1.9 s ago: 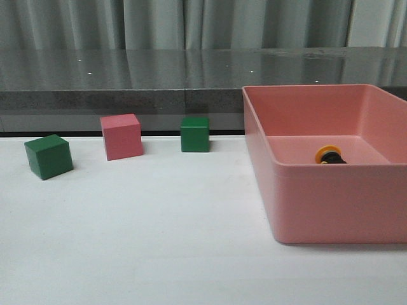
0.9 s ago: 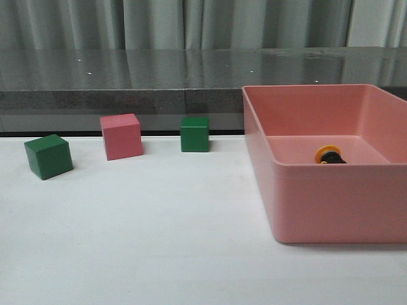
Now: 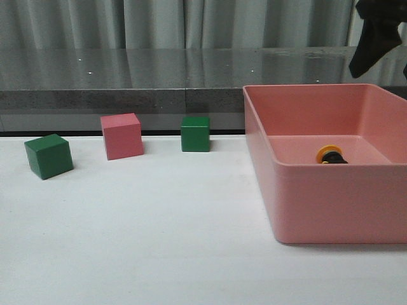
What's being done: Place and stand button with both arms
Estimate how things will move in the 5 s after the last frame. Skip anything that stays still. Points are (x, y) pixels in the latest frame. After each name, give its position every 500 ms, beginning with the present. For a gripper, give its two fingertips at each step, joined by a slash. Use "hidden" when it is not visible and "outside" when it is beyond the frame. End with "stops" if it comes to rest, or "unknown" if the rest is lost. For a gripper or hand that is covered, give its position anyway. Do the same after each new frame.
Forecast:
yellow-capped push button: (333, 161) (333, 145) (332, 129) (284, 88) (186, 97) (145, 185) (146, 193) (146, 201) stops
robot's right gripper: (360, 73)/(403, 79) (323, 152)/(364, 154) (328, 178)/(352, 179) (290, 58)/(310, 58) (177, 128)/(183, 117) (154, 211)/(157, 194) (151, 215)/(157, 188) (159, 75)/(172, 67) outside outside outside

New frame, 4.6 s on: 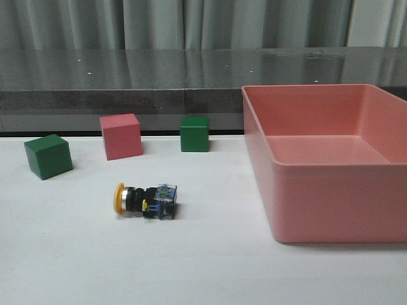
robot's left gripper: outside outside outside outside outside (3, 68)/(22, 79) (43, 89)/(76, 111) (90, 92)/(100, 116) (116, 153)/(114, 171) (128, 163)/(131, 183) (143, 178)/(147, 200)

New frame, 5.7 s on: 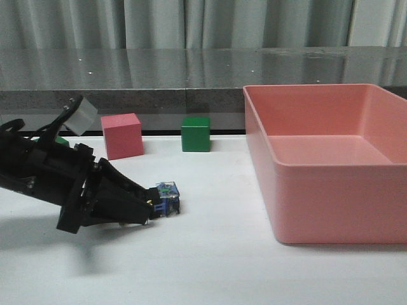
yellow-capped push button: (149, 203) (130, 187) (110, 171) (91, 155) (90, 168) (89, 181) (89, 190) stops
robot's left gripper: (153, 207)/(154, 219) (115, 125)/(112, 140) (69, 90)/(54, 105) (91, 148)/(70, 160) (93, 173)/(72, 184) (93, 186)/(73, 197) (98, 186)/(69, 201) (110, 172)/(66, 198) (80, 92)/(42, 122) (29, 23)/(29, 23) outside

